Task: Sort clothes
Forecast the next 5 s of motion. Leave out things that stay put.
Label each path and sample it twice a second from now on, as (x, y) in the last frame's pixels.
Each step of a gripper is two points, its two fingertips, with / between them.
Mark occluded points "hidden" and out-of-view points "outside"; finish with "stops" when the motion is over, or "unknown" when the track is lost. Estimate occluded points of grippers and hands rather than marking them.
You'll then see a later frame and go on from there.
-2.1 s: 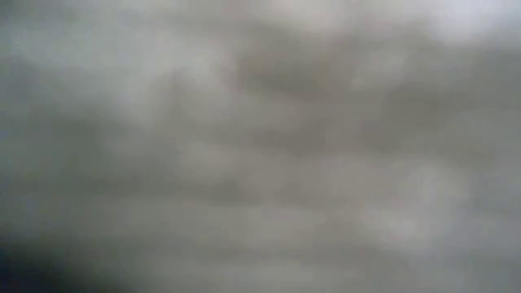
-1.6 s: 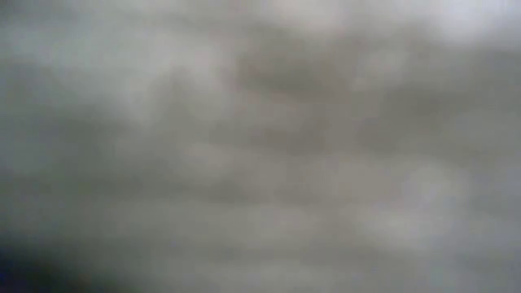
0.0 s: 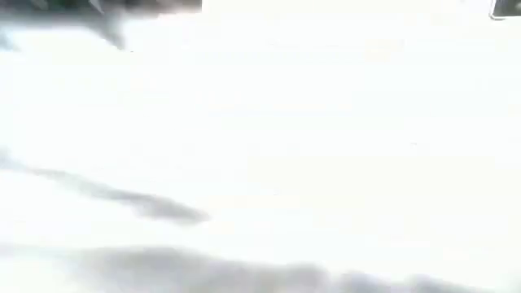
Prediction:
gray patterned garment: (260, 151) (248, 159) (275, 85) (246, 12) (259, 16) (285, 94) hidden hidden hidden hidden hidden
left gripper: outside (246, 28)/(241, 29) outside outside outside (287, 36)/(282, 37) (291, 90)/(283, 92) (284, 77)/(274, 79) (265, 36)/(258, 37) (246, 10)/(241, 9) (219, 46)/(216, 36)
right gripper: outside (495, 181)/(492, 176) (442, 149)/(440, 144) (399, 143)/(396, 139) (383, 151)/(380, 147) (380, 154)/(378, 150) (384, 159)/(381, 154) (388, 161)/(385, 156) (394, 161)/(391, 157) (399, 163)/(397, 158) (400, 162)/(398, 157)

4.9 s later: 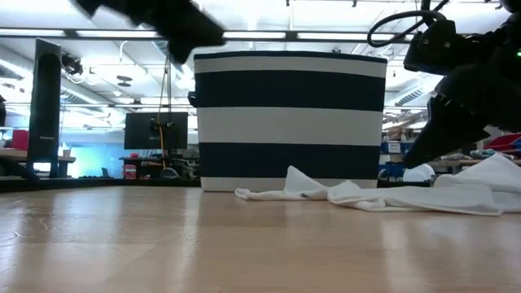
white cloth with dark mark: (298, 188) (298, 188) (298, 188) (298, 188) (295, 152) (289, 63) (285, 10) hidden hidden hidden hidden
white cloth: (456, 190) (456, 190) (456, 190) (456, 190) (456, 190) (456, 190) (456, 190) (456, 190) (456, 190) (453, 190) (438, 174)
left gripper: (226, 41)/(223, 31) (190, 68)/(187, 58) (190, 74)/(189, 64) (190, 74)/(189, 63) (191, 72)/(190, 61) (192, 68)/(190, 58) (191, 67)/(189, 57) (189, 72)/(187, 61) (188, 67)/(186, 57) stops
right gripper: (405, 168)/(402, 163) (383, 140)/(381, 135) (332, 125)/(321, 121) (323, 153)/(307, 146) (313, 175)/(295, 168) outside outside (319, 25)/(306, 18) (384, 45)/(374, 34) (450, 114)/(441, 105) (485, 153)/(477, 149)

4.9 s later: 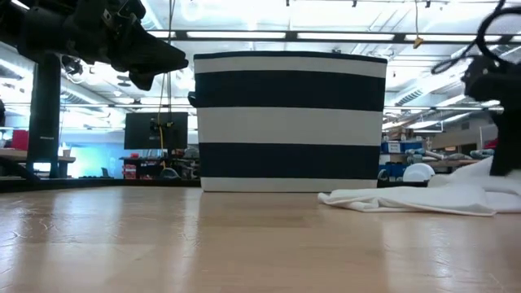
white cloth: (449, 191) (393, 106) (338, 31) (289, 48) hidden hidden hidden hidden hidden hidden hidden
white cloth: (427, 201) (427, 201) (427, 201) (427, 201) (427, 201) (417, 186) (392, 149) (367, 112) (352, 90) hidden hidden
right gripper: (500, 178)/(492, 173) (427, 51)/(420, 50) outside (270, 45)/(264, 42) (297, 28)/(290, 21) (328, 17)/(320, 8) (338, 33)/(331, 26) (347, 48)/(341, 44) (342, 60)/(334, 56) (313, 67)/(300, 59) (324, 24)/(316, 15)

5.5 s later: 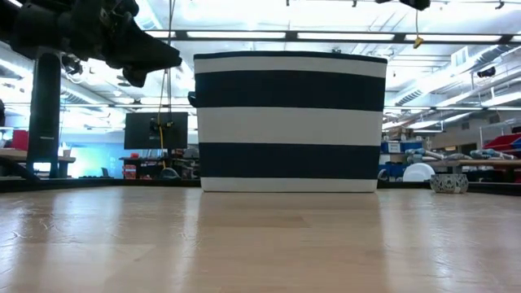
left gripper: (182, 63)/(179, 53) (162, 59)/(158, 50) (143, 56)/(138, 46) (135, 55)/(128, 46) (134, 55)/(127, 46) (134, 59)/(127, 49) (134, 61)/(127, 52) stops
right gripper: (389, 0)/(375, 1) (382, 11)/(378, 1) (374, 21)/(380, 1) (377, 48)/(386, 25) (385, 88)/(393, 70) (397, 108)/(405, 93) (408, 128)/(417, 116) (414, 141)/(426, 122) stops

